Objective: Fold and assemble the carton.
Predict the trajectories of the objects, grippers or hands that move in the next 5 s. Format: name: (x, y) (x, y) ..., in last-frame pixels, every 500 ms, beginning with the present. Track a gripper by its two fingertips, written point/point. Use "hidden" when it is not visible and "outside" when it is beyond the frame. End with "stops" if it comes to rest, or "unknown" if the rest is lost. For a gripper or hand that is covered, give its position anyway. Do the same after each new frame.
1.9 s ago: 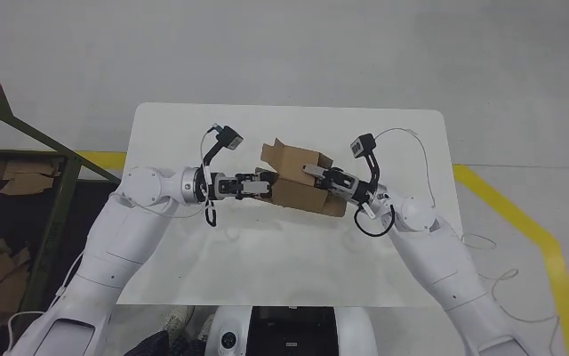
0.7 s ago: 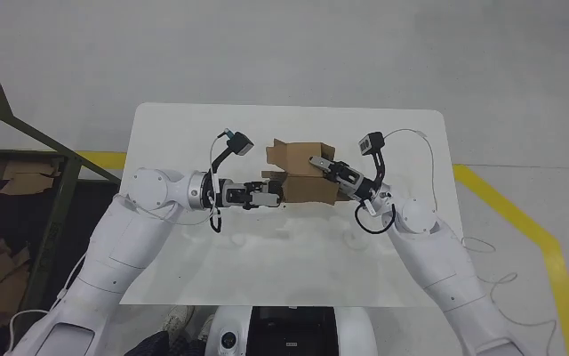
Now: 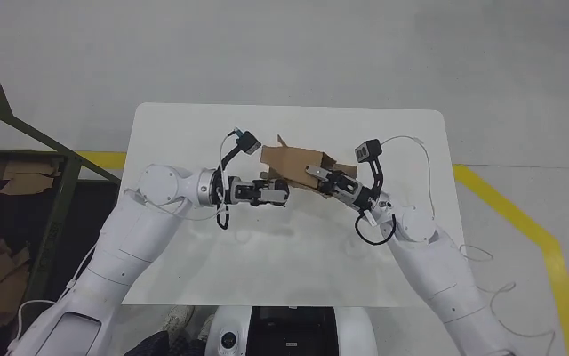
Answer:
brown cardboard carton: (303, 170) (307, 172) (310, 175) (308, 185) (307, 191) (309, 193) (309, 190) (311, 183) (322, 184) (327, 178) (322, 171)
robot's left gripper: (289, 192)/(286, 197) (282, 189)/(278, 196) (265, 177)/(253, 180) (260, 174)/(251, 172) (274, 180)/(265, 179) (281, 181)/(274, 182) (287, 181)/(282, 183) (286, 179)/(280, 182) (284, 183)/(277, 186) (292, 192)/(286, 196) (271, 167)/(256, 171)
robot's right gripper: (306, 168)/(306, 168) (306, 175)/(306, 175) (317, 170)/(316, 170) (316, 183)/(315, 183) (311, 191)/(311, 191) (310, 195)/(310, 195) (310, 190)/(309, 190) (314, 178)/(313, 179) (329, 185)/(328, 185) (332, 177)/(331, 177) (325, 169)/(325, 169)

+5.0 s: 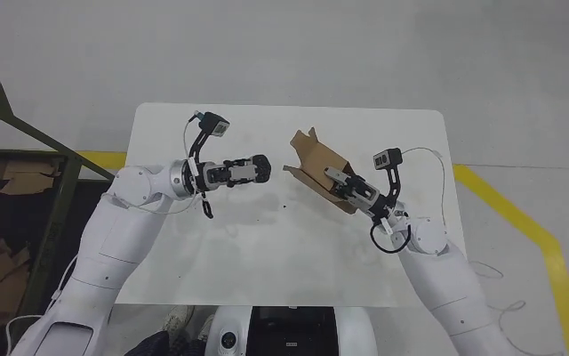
brown cardboard carton: (322, 171) (320, 171) (324, 173) (329, 178) (324, 186) (318, 196) (315, 205) (308, 216) (306, 218) (309, 215) (312, 215)
robot's left gripper: (271, 167)/(256, 171) (271, 167)/(256, 172) (271, 177)/(258, 180) (280, 199)/(266, 201) (289, 197)/(280, 195) (292, 192)/(280, 187) (292, 188)/(278, 183) (276, 170)/(254, 164) (285, 179)/(267, 171) (294, 190)/(277, 182) (280, 181)/(274, 181)
robot's right gripper: (325, 169)/(325, 169) (325, 169)/(325, 169) (320, 176)/(320, 176) (333, 175)/(333, 175) (326, 183)/(326, 183) (318, 195)/(318, 195) (315, 203)/(315, 203) (311, 218)/(311, 218) (308, 219)/(308, 219) (308, 211)/(307, 211) (314, 210)/(314, 210)

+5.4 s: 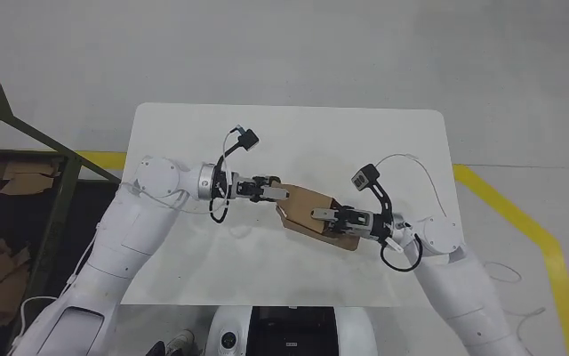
brown cardboard carton: (314, 215) (318, 216) (322, 216) (324, 216) (326, 217) (325, 219) (322, 221) (321, 223) (326, 220) (328, 214) (328, 210)
robot's left gripper: (281, 189)/(287, 196) (280, 195)/(291, 199) (283, 195)/(290, 197) (285, 196)/(290, 198) (290, 199)/(294, 200) (289, 205)/(295, 206) (293, 207)/(300, 210) (294, 205)/(300, 208) (277, 174)/(281, 189) (274, 163)/(280, 207) (275, 162)/(279, 208)
robot's right gripper: (311, 213)/(310, 213) (318, 213)/(318, 213) (321, 212)/(321, 212) (326, 211)/(325, 211) (325, 212)/(325, 213) (327, 217)/(327, 217) (321, 218)/(321, 218) (320, 219)/(320, 219) (322, 214)/(322, 214) (322, 205)/(321, 205) (321, 202)/(321, 203)

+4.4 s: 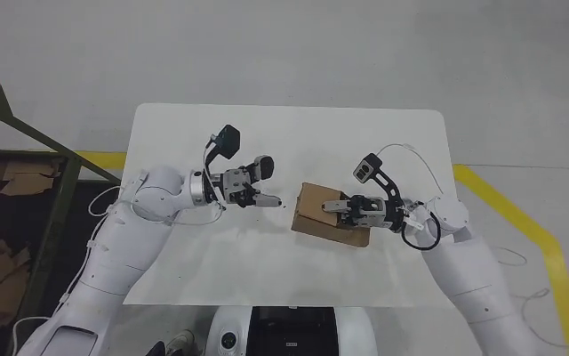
brown cardboard carton: (328, 214) (328, 211) (326, 210) (326, 209) (326, 209) (325, 208) (325, 208) (321, 208) (317, 209) (317, 213) (318, 215)
robot's left gripper: (274, 164)/(280, 205) (274, 162)/(279, 208) (283, 165)/(285, 222) (283, 165)/(285, 222) (283, 165)/(285, 222) (283, 165)/(285, 222) (288, 174)/(291, 211) (286, 166)/(291, 225) (296, 171)/(299, 232) (299, 177)/(300, 229) (302, 184)/(303, 223)
robot's right gripper: (322, 207)/(321, 207) (322, 202)/(321, 202) (319, 202)/(319, 203) (319, 202)/(319, 203) (319, 202)/(319, 203) (319, 202)/(319, 203) (318, 198)/(318, 199) (313, 202)/(313, 202) (307, 206)/(307, 206) stops

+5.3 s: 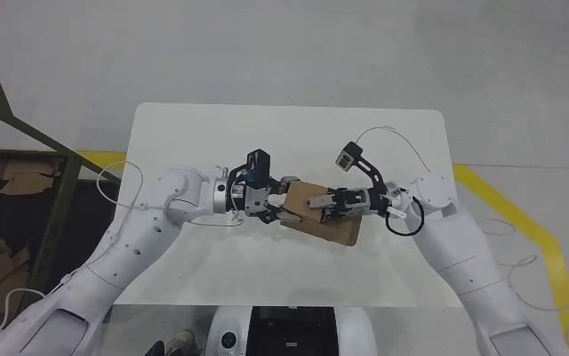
brown cardboard carton: (317, 213) (311, 205) (296, 184) (264, 227) (251, 247) (251, 247) (251, 247) (251, 243) (265, 238) (277, 236) (287, 235)
robot's left gripper: (301, 184)/(302, 221) (293, 180)/(295, 213) (274, 162)/(281, 198) (280, 166)/(286, 200) (252, 147)/(267, 202) (237, 150)/(254, 204) (236, 151)/(253, 206) (235, 150)/(251, 206) (230, 146)/(247, 202) (232, 147)/(246, 204) (259, 162)/(261, 224)
robot's right gripper: (309, 202)/(305, 208) (321, 193)/(316, 201) (333, 211)/(331, 213) (308, 221)/(308, 222) (291, 233)/(291, 233) (271, 254)/(281, 250) (267, 259)/(281, 250) (271, 258)/(279, 253) (283, 251)/(283, 251) (325, 238)/(325, 238) (330, 234)/(330, 234)

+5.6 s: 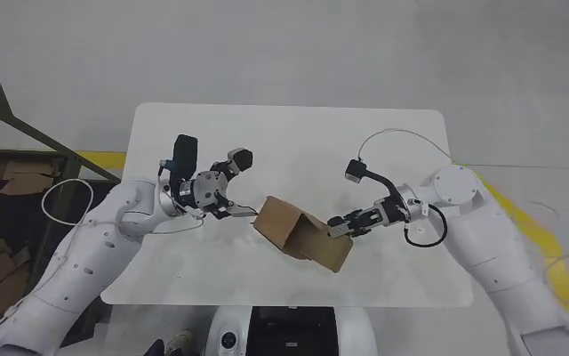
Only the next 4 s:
brown cardboard carton: (300, 234) (300, 239) (301, 244) (301, 248) (304, 247) (300, 239) (292, 226) (281, 208) (278, 198)
robot's left gripper: (252, 153)/(256, 216) (260, 174)/(259, 242) (262, 189)/(252, 260) (282, 203)/(264, 273) (291, 207)/(270, 274) (291, 223)/(282, 254) (273, 204)/(269, 233) (254, 184)/(256, 215) (261, 183)/(264, 214)
robot's right gripper: (328, 235)/(328, 235) (328, 237)/(328, 237) (332, 240)/(332, 240) (331, 246)/(331, 246) (330, 245)/(330, 245) (330, 240)/(330, 240) (352, 207)/(342, 216) (348, 222)/(340, 218) (311, 251)/(311, 251)

